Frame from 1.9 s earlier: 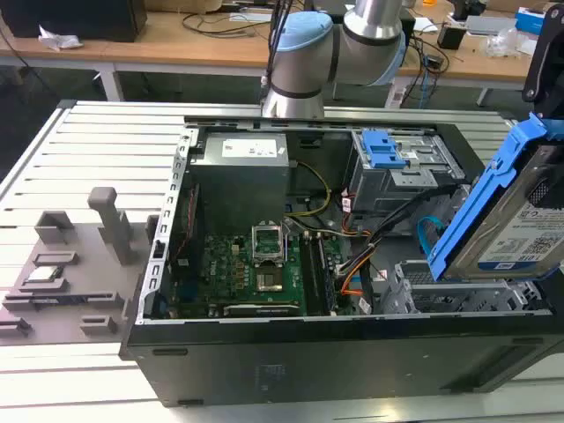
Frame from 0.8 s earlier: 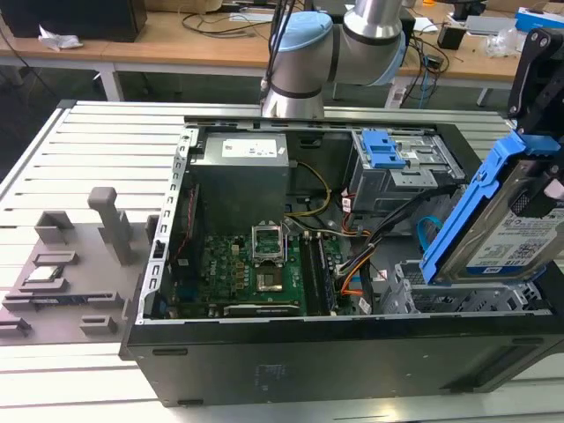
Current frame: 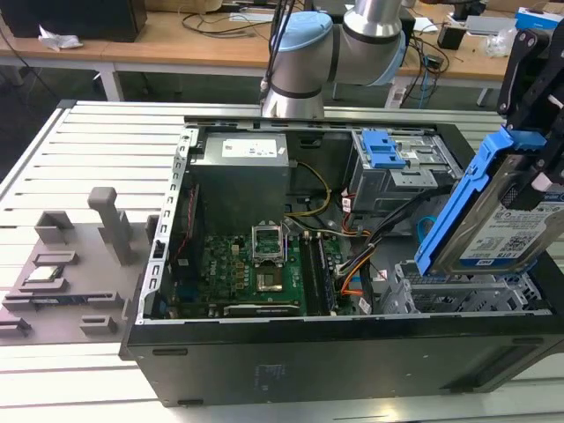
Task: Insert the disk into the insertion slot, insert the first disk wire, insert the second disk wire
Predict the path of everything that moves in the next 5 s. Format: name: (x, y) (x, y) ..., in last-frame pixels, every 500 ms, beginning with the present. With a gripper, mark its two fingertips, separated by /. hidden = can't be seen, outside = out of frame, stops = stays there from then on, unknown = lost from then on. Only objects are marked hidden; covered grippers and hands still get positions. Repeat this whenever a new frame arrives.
hard disk in blue caddy: (510, 207) (505, 212) (500, 216) (496, 219) (493, 221) (490, 224) (489, 225) (486, 229) (481, 234) (479, 238) (476, 241)
black two-finger gripper: (519, 205)/(514, 194) (513, 209)/(507, 198) (506, 214)/(501, 202) (501, 217)/(495, 205) (497, 218)/(492, 207) (493, 221)/(488, 210) (493, 222)/(488, 211) (490, 226)/(485, 215) (485, 232)/(481, 221) (482, 236)/(478, 224) (479, 240)/(474, 229)

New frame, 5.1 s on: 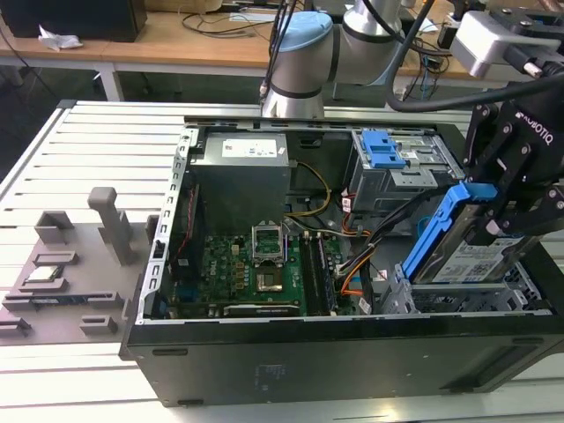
hard disk in blue caddy: (475, 242) (468, 251) (449, 280) (438, 298) stops
black two-finger gripper: (478, 241)/(473, 230) (478, 243)/(472, 229) (477, 241)/(471, 230) (472, 234)/(471, 232) (473, 234)/(473, 232) (479, 234)/(478, 231) (486, 233)/(485, 230) (479, 225)/(478, 222) (474, 222)/(473, 219) (471, 222)/(469, 219) (471, 225)/(467, 217)

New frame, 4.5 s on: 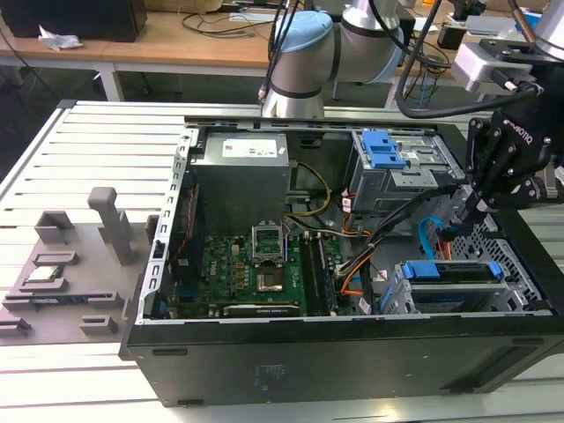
black two-finger gripper: (471, 222)/(469, 219) (471, 225)/(467, 217) (471, 227)/(464, 216) (471, 229)/(462, 214) (469, 234)/(459, 217) (466, 238)/(456, 222) (465, 239)/(456, 225) (463, 236)/(458, 228) (462, 235)/(459, 230) (464, 240)/(462, 235) (467, 247)/(465, 242)

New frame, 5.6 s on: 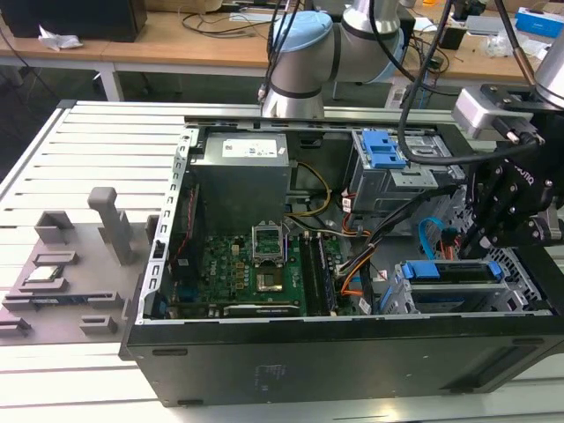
black two-finger gripper: (471, 256)/(468, 251) (472, 260)/(469, 255) (473, 263)/(471, 258) (474, 266)/(471, 260) (474, 267)/(471, 261) (474, 268)/(471, 262) (475, 269)/(472, 264) (478, 264)/(475, 259) (486, 250)/(483, 244) (488, 247)/(484, 239) (489, 248)/(482, 237)

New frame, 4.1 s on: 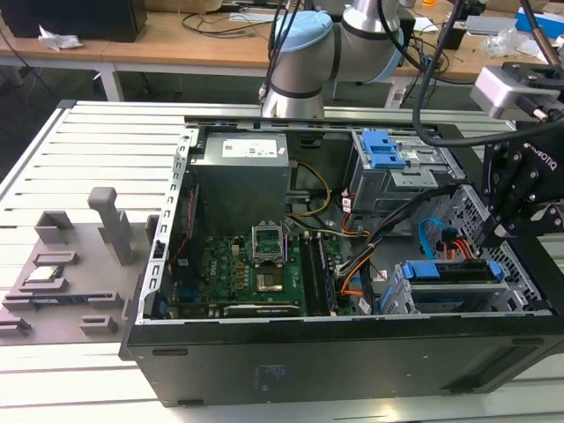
black two-finger gripper: (487, 247)/(485, 241) (488, 248)/(483, 239) (489, 249)/(482, 236) (489, 250)/(481, 234) (487, 250)/(476, 231) (470, 248)/(461, 230) (453, 246)/(445, 229) (446, 245)/(439, 230) (445, 244)/(440, 232) (445, 244)/(441, 235) (444, 243)/(441, 237)

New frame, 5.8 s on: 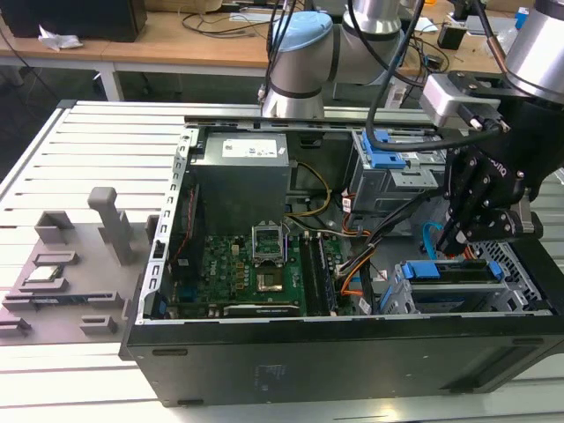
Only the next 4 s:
black two-finger gripper: (449, 253)/(447, 247) (454, 259)/(452, 253) (456, 263)/(454, 257) (456, 266)/(453, 260) (455, 267)/(453, 261) (455, 269)/(452, 262) (458, 268)/(454, 258) (465, 258)/(458, 243) (473, 240)/(466, 225)

